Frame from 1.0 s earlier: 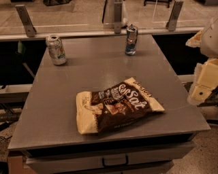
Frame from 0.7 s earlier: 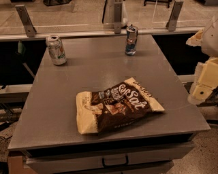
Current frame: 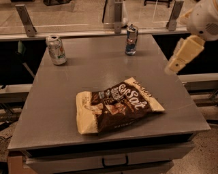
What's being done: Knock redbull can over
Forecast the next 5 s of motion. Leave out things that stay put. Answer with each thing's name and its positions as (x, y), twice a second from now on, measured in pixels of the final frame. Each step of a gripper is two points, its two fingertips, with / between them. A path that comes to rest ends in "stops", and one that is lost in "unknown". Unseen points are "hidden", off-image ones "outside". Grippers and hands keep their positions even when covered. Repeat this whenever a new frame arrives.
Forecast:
blue and silver Red Bull can: (131, 40) (131, 40) (131, 40) (131, 40) (131, 40) (131, 40) (131, 40) (130, 41) (120, 48) (116, 57) (118, 58)
robot gripper: (168, 71)/(178, 20) (159, 51)/(173, 5) (160, 49)/(174, 1) (152, 46)/(172, 10) (144, 48)/(164, 20) (138, 50)/(155, 26) (133, 53)/(144, 29) (127, 54)/(136, 29) (119, 53)/(123, 28) (118, 53)/(122, 26) (127, 51)/(133, 24)

